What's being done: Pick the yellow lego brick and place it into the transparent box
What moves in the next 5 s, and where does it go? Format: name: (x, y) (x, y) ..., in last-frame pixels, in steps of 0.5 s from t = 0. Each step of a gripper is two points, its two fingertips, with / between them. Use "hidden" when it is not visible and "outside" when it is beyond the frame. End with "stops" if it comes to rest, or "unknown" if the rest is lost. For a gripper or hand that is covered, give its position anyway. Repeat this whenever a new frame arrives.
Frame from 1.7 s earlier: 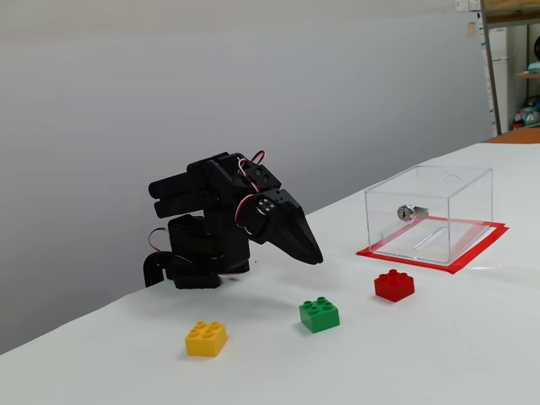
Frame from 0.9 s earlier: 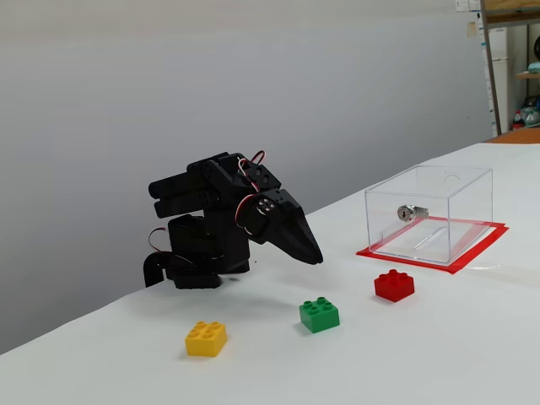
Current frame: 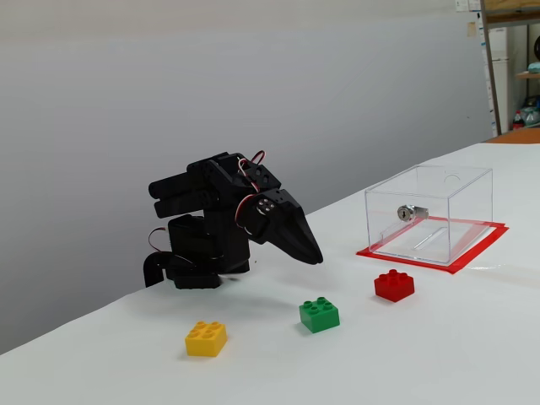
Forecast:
gripper: (313, 279)/(312, 279) (312, 280)/(312, 280) (317, 237)/(317, 237) (300, 215)/(300, 215) (242, 217)/(241, 218) (221, 249)/(187, 254) (221, 284)/(184, 290) (218, 299)/(180, 305) (216, 314)/(178, 319) (218, 325)/(181, 328) (221, 343)/(184, 346)

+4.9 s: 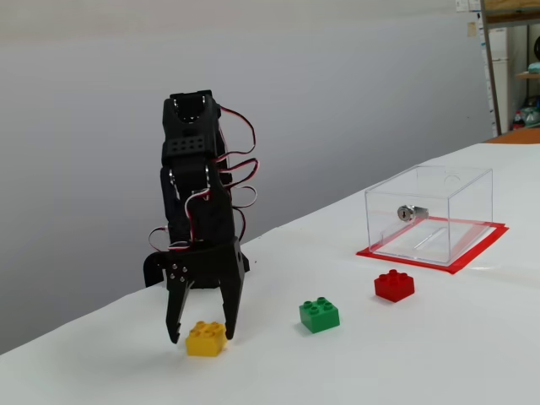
yellow lego brick: (206, 338) (213, 333) (220, 327) (346, 165) (386, 143) (412, 133) (421, 133) (423, 160) (447, 209) (452, 219) (452, 219)
gripper: (220, 340)/(183, 344) (221, 343)/(202, 345) (234, 332)/(214, 335) (352, 178)/(339, 184) (393, 145)/(393, 149) (412, 132)/(416, 135) (417, 137)/(422, 140) (418, 136)/(424, 140) (418, 136)/(430, 143) (420, 136)/(431, 144) (426, 128)/(427, 128)

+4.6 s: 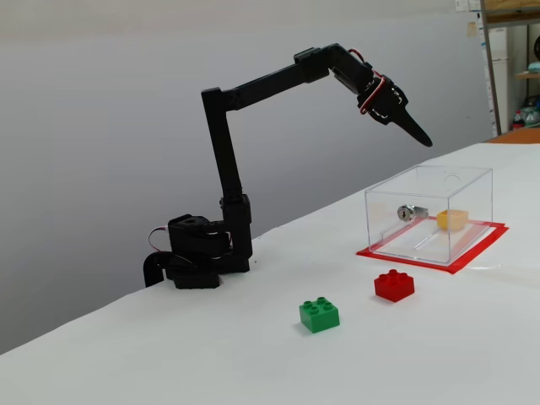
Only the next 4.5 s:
gripper: (421, 137)/(429, 142) (423, 132)/(423, 132) (374, 163)/(374, 163) (335, 205)/(335, 205) (313, 243)/(313, 243) (310, 272)/(310, 272) (309, 279)/(308, 280) stops

